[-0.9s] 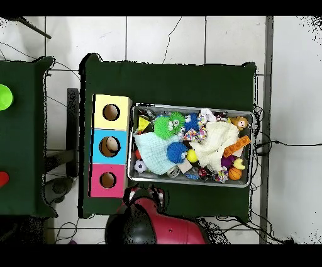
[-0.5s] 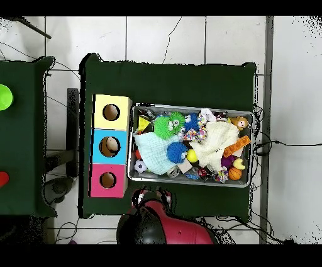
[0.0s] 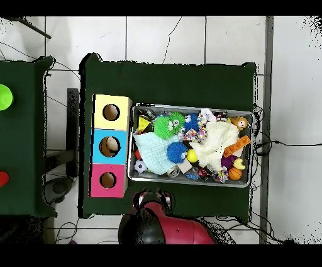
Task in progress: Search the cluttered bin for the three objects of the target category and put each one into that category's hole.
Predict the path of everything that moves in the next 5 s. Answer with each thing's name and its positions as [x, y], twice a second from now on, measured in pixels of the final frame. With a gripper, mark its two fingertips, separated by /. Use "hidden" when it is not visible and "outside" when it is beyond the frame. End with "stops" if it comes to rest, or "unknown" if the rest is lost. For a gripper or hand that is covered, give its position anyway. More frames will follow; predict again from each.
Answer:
gripper: [152, 188]/[163, 188] [151, 186]/[162, 185] [145, 189]/[155, 187] [142, 192]/[152, 190] [142, 194]/[152, 192] [141, 201]/[150, 199] [141, 206]/[149, 204] [143, 206]/[152, 204] [146, 204]/[154, 203] [147, 202]/[156, 201] [148, 200]/[157, 198]

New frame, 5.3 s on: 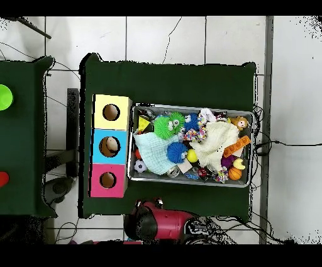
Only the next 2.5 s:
gripper: [148, 198]/[157, 197] [150, 190]/[159, 189] [151, 184]/[160, 183] [152, 183]/[161, 182] stops

